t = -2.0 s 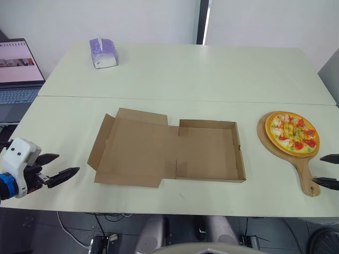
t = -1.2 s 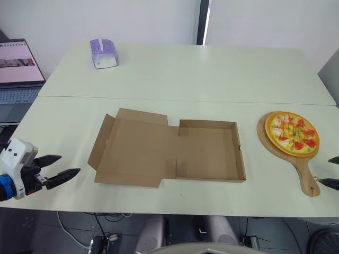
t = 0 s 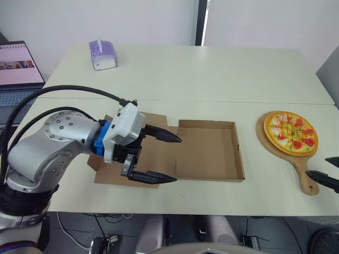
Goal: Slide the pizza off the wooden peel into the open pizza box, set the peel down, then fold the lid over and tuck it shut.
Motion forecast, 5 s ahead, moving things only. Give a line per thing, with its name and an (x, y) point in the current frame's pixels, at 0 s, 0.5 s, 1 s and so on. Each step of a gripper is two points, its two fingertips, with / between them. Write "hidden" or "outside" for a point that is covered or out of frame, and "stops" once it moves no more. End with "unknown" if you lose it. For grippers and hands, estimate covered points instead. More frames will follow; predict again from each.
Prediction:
pizza: (292, 134) (292, 134) (289, 133) (280, 123) (271, 102) (241, 109) (226, 123) (220, 132) (213, 152) (211, 155) (211, 155)
wooden pizza peel: (289, 145) (289, 145) (286, 144) (279, 133) (271, 111) (243, 115) (231, 126) (231, 114) (241, 96) (260, 83) (281, 120)
left gripper: (182, 141)/(177, 180) (190, 149)/(184, 189) (193, 146)/(190, 185) (182, 127)/(185, 163) (159, 120)/(166, 152) (149, 122)/(155, 155) (148, 127)/(152, 161) (148, 131)/(153, 165) (150, 131)/(153, 166) (157, 131)/(160, 167) (184, 125)/(188, 164)
right gripper: (325, 159)/(305, 171) (298, 166)/(293, 168) (294, 163)/(289, 165) (296, 155)/(291, 157) (297, 131)/(287, 137) (277, 125)/(271, 136) (266, 126)/(263, 139) (266, 115)/(264, 128) (278, 98)/(273, 111) (296, 93)/(288, 105) (310, 140)/(299, 147)

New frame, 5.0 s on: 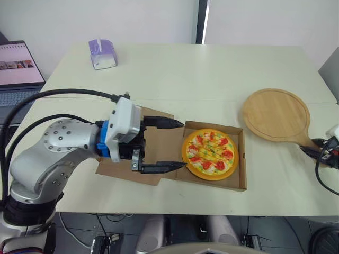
pizza: (211, 155) (211, 155) (211, 155) (211, 155) (211, 155) (211, 155) (212, 155) (212, 155) (210, 155) (206, 156) (202, 161)
wooden pizza peel: (281, 120) (284, 133) (279, 131) (285, 135) stops
cardboard pizza box: (172, 149) (172, 149) (172, 149) (172, 149) (172, 149) (171, 148) (171, 145) (170, 144) (168, 144) (170, 141) (179, 135)
left gripper: (184, 125)/(188, 164) (188, 122)/(193, 159) (154, 107)/(172, 133) (118, 166)/(120, 176) (111, 172)/(111, 178) (112, 165)/(113, 169) (113, 155)/(113, 159) (110, 157)/(111, 160) (105, 154)/(106, 157) (108, 141)/(109, 143) (123, 110)/(123, 112)
right gripper: (310, 140)/(299, 147) (297, 156)/(289, 158) (285, 110)/(266, 129) (220, 117)/(218, 145) (205, 120)/(207, 151) (203, 123)/(206, 153) (206, 116)/(205, 144) (208, 112)/(204, 138) (208, 117)/(207, 126) (215, 125)/(215, 127) (227, 142)/(227, 144)

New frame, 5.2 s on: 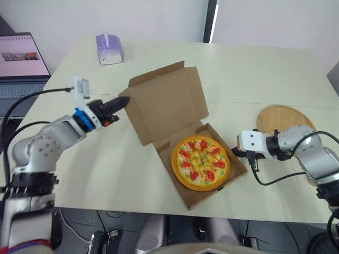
pizza: (201, 163) (200, 167) (200, 164) (200, 164) (200, 163) (200, 163) (205, 157) (212, 147) (214, 143) stops
cardboard pizza box: (183, 132) (196, 130) (201, 128) (202, 127) (203, 126) (204, 126) (209, 120) (217, 110) (220, 108) (221, 109) (221, 111)
left gripper: (129, 97)/(129, 100) (159, 81)/(158, 84) (168, 75)/(168, 78) (169, 73)/(169, 76) (170, 72)/(170, 74) (171, 72)/(171, 74) (177, 67)/(177, 69) (186, 59)/(185, 61) (189, 58)/(189, 60) (189, 62)/(190, 64) (189, 66)/(189, 68)
right gripper: (231, 149)/(232, 151) (235, 155)/(235, 157) (239, 150)/(239, 151) (241, 132)/(241, 134) (238, 108)/(237, 110) (237, 90)/(235, 92) (244, 84)/(243, 85) (252, 76)/(250, 77) (257, 75)/(256, 77) (261, 79)/(259, 80) (260, 82)/(258, 83)

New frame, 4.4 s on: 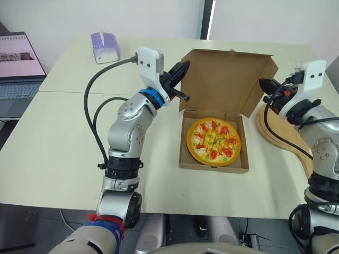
pizza: (213, 142) (213, 144) (213, 145) (213, 146) stops
cardboard pizza box: (221, 108) (221, 111) (221, 113) (220, 116) (220, 120) (223, 122) (224, 123) (223, 129) (221, 134) (219, 140) (215, 147)
left gripper: (189, 61)/(190, 63) (189, 65)/(189, 67) (188, 69)/(189, 71) (187, 73)/(187, 76) (187, 81)/(187, 83) (194, 83)/(195, 85) (195, 87)/(196, 89) (192, 96)/(193, 98) (190, 102)/(191, 104) (186, 111)/(190, 118) (181, 128)/(198, 148)
right gripper: (261, 79)/(259, 80) (260, 82)/(259, 83) (260, 85)/(258, 86) (258, 89)/(257, 91) (258, 95)/(256, 96) (261, 95)/(260, 96) (261, 96)/(259, 97) (260, 102)/(258, 104) (258, 114)/(256, 116) (255, 127)/(250, 132) (254, 137)/(239, 152)

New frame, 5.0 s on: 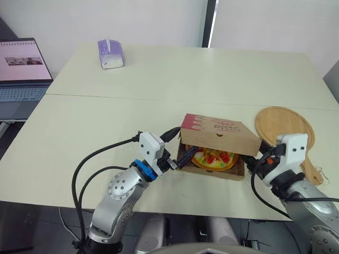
cardboard pizza box: (215, 147) (215, 147) (214, 147) (212, 147) (212, 147) (212, 147) (211, 146) (211, 146) (211, 146) (208, 146) (207, 146)
left gripper: (181, 128)/(198, 148) (168, 107)/(178, 123) (163, 97)/(167, 107) (195, 129)/(196, 132) (198, 133)/(198, 136) (199, 139)/(199, 141) (199, 146)/(198, 149) (199, 150)/(198, 153) (198, 148)/(198, 151) (197, 148)/(197, 151) (193, 151)/(192, 153)
right gripper: (254, 137)/(239, 152) (270, 143)/(252, 158) (282, 143)/(261, 158) (277, 116)/(260, 138) (239, 134)/(228, 162) (235, 135)/(227, 164) (234, 139)/(226, 167) (242, 142)/(233, 167) (260, 148)/(252, 161) (241, 158)/(241, 163) (234, 160)/(235, 163)

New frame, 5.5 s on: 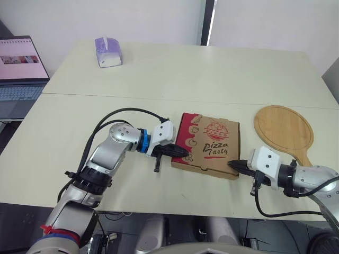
left gripper: (189, 153)/(188, 155) (185, 137)/(185, 139) (200, 148)/(200, 151) (200, 155)/(200, 158) (198, 159)/(198, 161) (199, 159)/(199, 161) (197, 157)/(197, 159) (191, 154)/(191, 156) (171, 148)/(171, 150) (149, 145)/(149, 147) (128, 143)/(127, 145)
right gripper: (228, 162)/(228, 164) (244, 157)/(243, 159) (238, 162)/(237, 164) (230, 170)/(230, 173) (227, 170)/(226, 173) (243, 158)/(242, 159) (232, 163)/(232, 165) (224, 166)/(224, 168) (223, 164)/(223, 166) (249, 160)/(248, 162) (274, 156)/(274, 157)

